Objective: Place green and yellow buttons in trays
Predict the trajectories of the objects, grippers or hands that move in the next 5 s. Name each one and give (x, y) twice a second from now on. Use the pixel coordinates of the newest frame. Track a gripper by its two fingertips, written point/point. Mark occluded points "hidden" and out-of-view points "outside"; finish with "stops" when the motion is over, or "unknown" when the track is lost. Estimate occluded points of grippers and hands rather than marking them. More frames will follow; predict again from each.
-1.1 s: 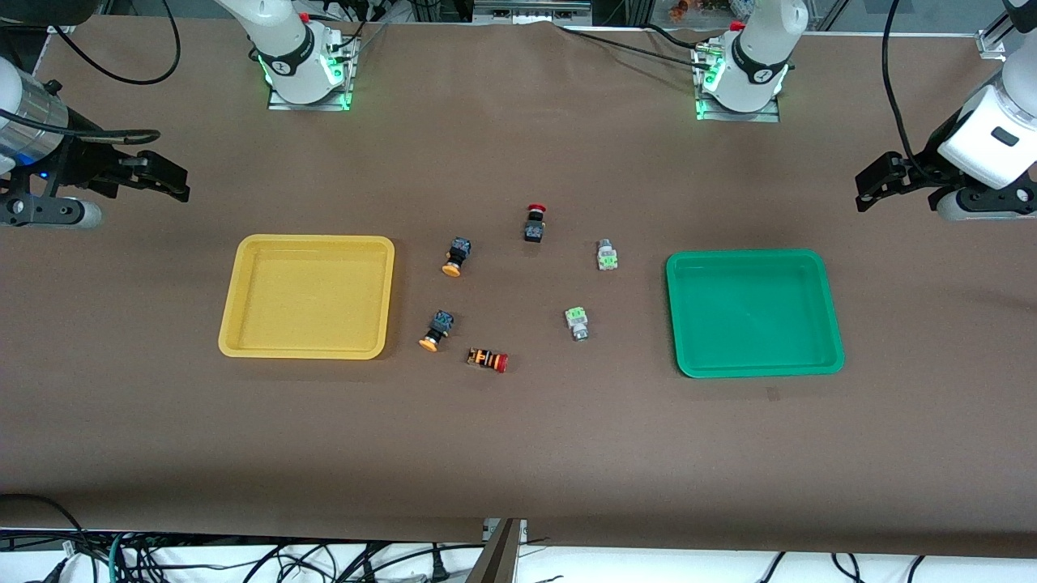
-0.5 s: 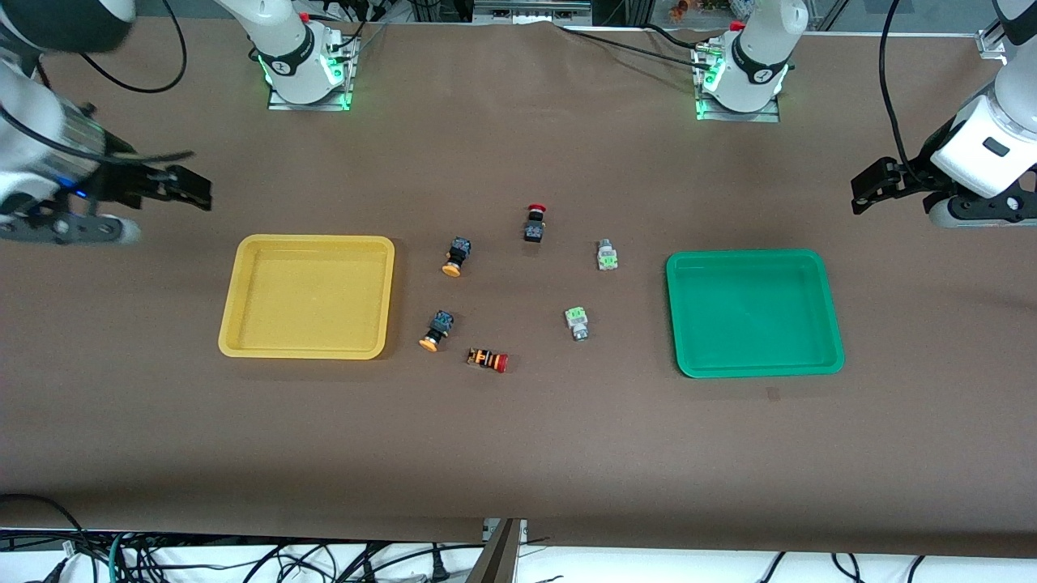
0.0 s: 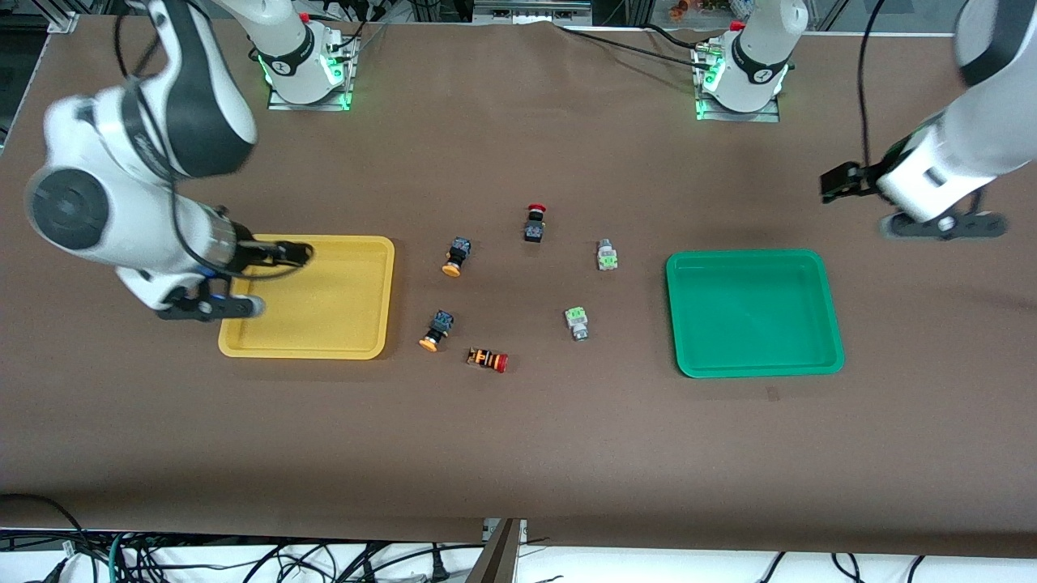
yellow button with black body: (457, 256) (457, 256) (457, 256) (457, 256) (372, 275) (293, 280) stops
yellow button with black body: (438, 330) (438, 330) (438, 330) (438, 330) (438, 330) (438, 330) (438, 330) (438, 330) (437, 330) (433, 330) (410, 324)
green button with grey body: (606, 254) (606, 254) (606, 254) hidden hidden hidden hidden (716, 295) (716, 295) hidden (716, 295)
green button with grey body: (577, 324) (577, 324) (577, 324) (577, 324) (577, 324) (577, 324) (577, 324) (577, 324) hidden (608, 316) (721, 319)
robot's left gripper: (822, 199)/(883, 199) (662, 267)/(709, 271) (604, 266)/(645, 267) (593, 256)/(625, 257) (614, 263)/(632, 263) (729, 285)/(750, 286) (694, 308)/(731, 312) (599, 315)/(643, 310) (561, 331)/(593, 323) (596, 321)/(610, 318) (720, 331)/(735, 331)
robot's right gripper: (248, 262)/(301, 261) (392, 259)/(435, 273) (431, 242)/(468, 258) (450, 245)/(466, 251) (376, 262)/(395, 265) (275, 274)/(293, 274) (272, 282)/(303, 282) (393, 297)/(432, 309) (417, 309)/(454, 323) (422, 313)/(455, 326) (418, 312)/(435, 318)

